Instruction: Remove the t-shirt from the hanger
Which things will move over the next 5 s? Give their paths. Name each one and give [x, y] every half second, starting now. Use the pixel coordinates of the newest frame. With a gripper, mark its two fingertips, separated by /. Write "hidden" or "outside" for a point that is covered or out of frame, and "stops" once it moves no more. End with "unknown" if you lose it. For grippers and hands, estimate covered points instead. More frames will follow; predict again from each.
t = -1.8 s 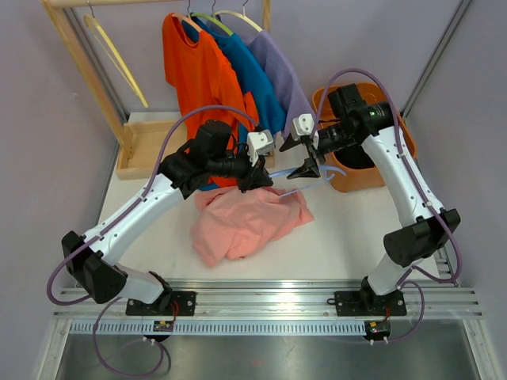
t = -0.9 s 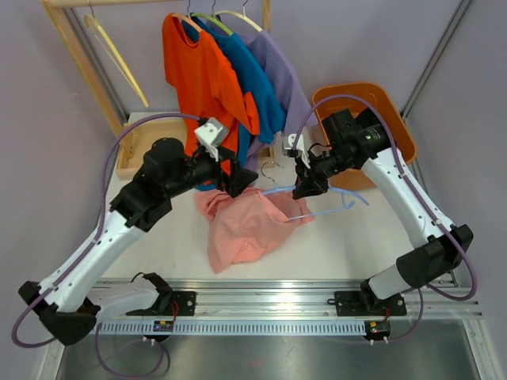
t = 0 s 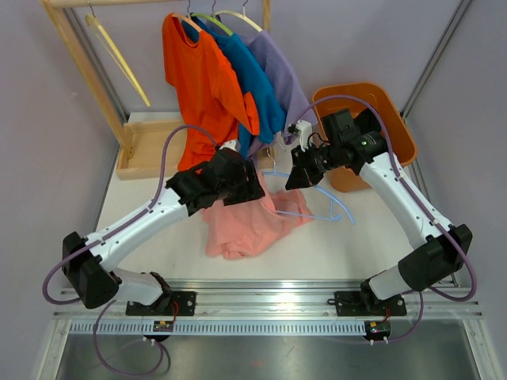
light blue hanger: [284, 193] [288, 196] [301, 189] [301, 189] [293, 195] [287, 200] [285, 199] [274, 204] [263, 209] [246, 196] [184, 142]
robot's left gripper: [245, 197]/[263, 193] [240, 188]/[241, 188] [204, 203]/[204, 202] [204, 196]/[228, 199] [226, 202]/[239, 224] [226, 216]/[233, 237] [229, 219]/[230, 222] [227, 222]/[228, 224] [218, 224]/[220, 226] [203, 219]/[204, 222] [139, 190]/[142, 191]
robot's right gripper: [287, 186]/[288, 186] [293, 190]/[294, 189] [318, 179]/[319, 177] [317, 185]/[318, 183] [301, 190]/[300, 188] [296, 191]/[295, 188] [295, 191]/[294, 189] [294, 195]/[292, 187] [297, 205]/[291, 184] [312, 170]/[318, 153] [316, 161]/[324, 146]

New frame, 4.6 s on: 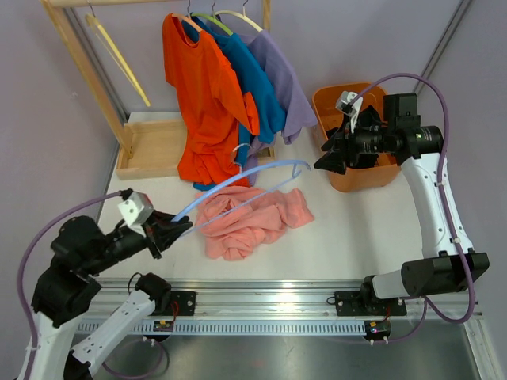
light blue hanger: [241, 192] [175, 133] [141, 99] [138, 58] [130, 42] [125, 43] [128, 52] [124, 55] [126, 56] [135, 56] [135, 56]
robot's left gripper: [191, 218]/[193, 221] [129, 177]/[132, 178] [130, 137]/[133, 137] [147, 104]/[150, 103] [145, 71]/[148, 70] [142, 71]/[144, 70] [144, 79]/[147, 78] [135, 84]/[160, 73] [128, 78]/[164, 64] [151, 153]/[183, 152] [153, 191]/[180, 187]
robot's right gripper: [314, 165]/[321, 149] [315, 161]/[324, 147] [316, 162]/[325, 149] [318, 160]/[328, 148] [319, 160]/[328, 149] [319, 162]/[328, 151] [318, 161]/[328, 150] [318, 164]/[327, 153] [311, 183]/[311, 162] [280, 243]/[270, 220] [258, 247]/[258, 223]

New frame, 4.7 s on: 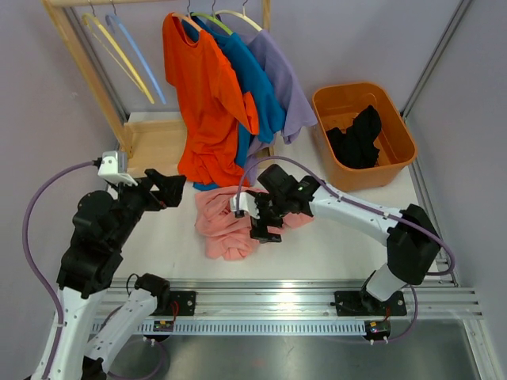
pink t-shirt: [249, 221] [251, 227] [256, 233] [291, 204] [351, 116] [380, 82] [367, 113] [358, 134] [361, 134] stops
robot's left gripper: [156, 177]/[184, 175] [153, 193]/[180, 189] [155, 199]/[181, 194] [159, 197]/[184, 191] [163, 193]/[188, 187] [163, 192]/[189, 187] [164, 192]/[190, 187] [166, 191]/[191, 186] [170, 185]/[195, 180] [182, 129]/[204, 121] [200, 60]/[221, 45]
robot's right gripper: [261, 241]/[257, 215] [256, 246]/[257, 230] [266, 245]/[266, 245] [299, 181]/[299, 181] [366, 76]/[366, 76] [416, 18]/[416, 18] [375, 110]/[375, 110] [364, 160]/[368, 160] [369, 124]/[387, 117] [344, 129]/[359, 119] [338, 145]/[352, 136]

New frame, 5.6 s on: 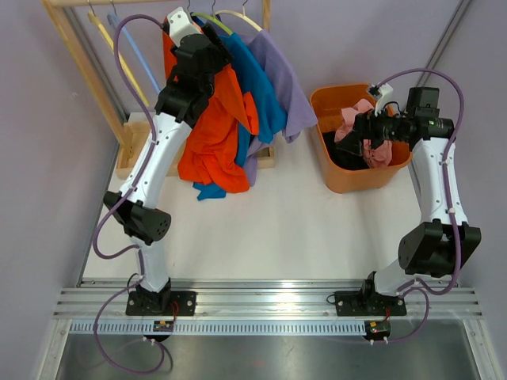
orange t-shirt: [209, 107] [205, 112] [198, 113] [196, 115] [196, 145] [208, 180] [219, 202] [233, 219] [247, 223] [264, 228] [264, 231]
light orange hanger: [200, 46] [190, 40] [176, 29] [171, 36] [185, 86] [220, 148] [244, 183] [257, 195] [264, 203] [271, 211] [269, 215]
robot's left gripper: [203, 55]/[221, 44] [207, 52]/[209, 51] [193, 44]/[195, 43] [190, 59]/[192, 58] [191, 113]/[193, 113] [214, 183]/[215, 184] [225, 215]/[225, 216] [229, 220]/[229, 221] [230, 218]/[230, 220] [224, 196]/[231, 215] [247, 186]/[254, 203]
robot's right gripper: [337, 145]/[352, 136] [337, 147]/[352, 137] [336, 150]/[351, 140] [335, 158]/[346, 146] [317, 182]/[317, 156] [304, 180]/[297, 148] [293, 179]/[287, 147] [274, 192]/[268, 172] [274, 194]/[273, 193] [284, 203]/[284, 201] [281, 208]/[280, 207]

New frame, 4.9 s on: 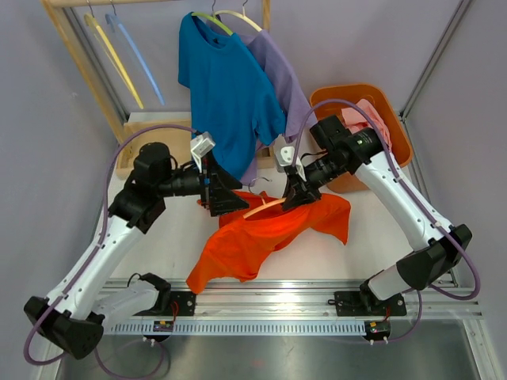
orange t-shirt: [265, 230] [262, 234] [258, 234] [258, 234] [258, 233] [256, 234] [253, 236] [253, 228] [249, 217] [253, 213] [253, 212]
light orange hanger: [269, 215] [265, 217] [261, 214] [261, 214] [261, 213] [259, 214] [255, 218] [251, 206] [247, 187] [248, 183] [248, 183]
robot's left gripper: [243, 185]/[249, 203] [256, 189]/[262, 206] [259, 201]/[264, 213] [261, 203]/[263, 209] [262, 203]/[265, 211] [262, 207]/[262, 207] [257, 215]/[257, 215] [246, 200]/[246, 201] [245, 182]/[246, 182] [247, 178]/[248, 178] [247, 178]/[248, 178]
robot's right gripper: [282, 207]/[281, 205] [277, 210]/[276, 208] [274, 206]/[273, 204] [274, 205]/[273, 204] [273, 206]/[273, 204] [273, 205]/[272, 204] [274, 211]/[270, 196] [278, 189]/[277, 174] [273, 171]/[283, 165] [264, 159]/[275, 157] [271, 157]/[271, 157]

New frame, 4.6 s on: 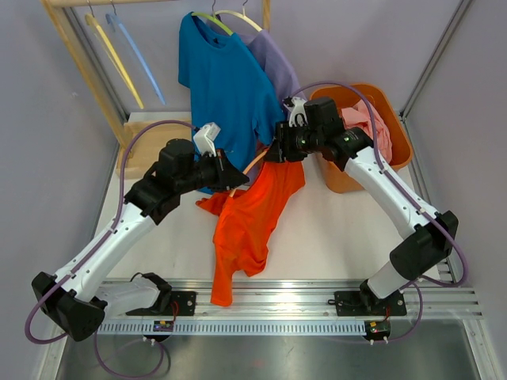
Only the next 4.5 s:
orange t-shirt: [253, 212] [252, 211] [250, 209] [247, 212] [246, 212] [249, 216] [247, 219] stops
light orange hanger: [249, 182] [248, 183] [250, 186] [248, 183] [249, 174] [262, 179] [264, 196] [269, 204] [275, 207] [280, 206]
robot's left gripper: [247, 178]/[248, 178] [246, 180]/[247, 180] [241, 191]/[241, 191] [236, 190]/[237, 191] [235, 177]/[236, 178] [250, 180]/[251, 181] [256, 192]/[256, 193] [260, 196]/[260, 197] [261, 198]/[262, 199] [233, 169]/[252, 180]
robot's right gripper: [265, 159]/[274, 157] [273, 155]/[273, 155] [306, 145]/[306, 145] [301, 157]/[301, 157] [302, 166]/[302, 166] [306, 184]/[309, 176] [289, 195]/[283, 175] [277, 201]/[273, 189] [273, 200]/[273, 198] [284, 204]/[284, 203]

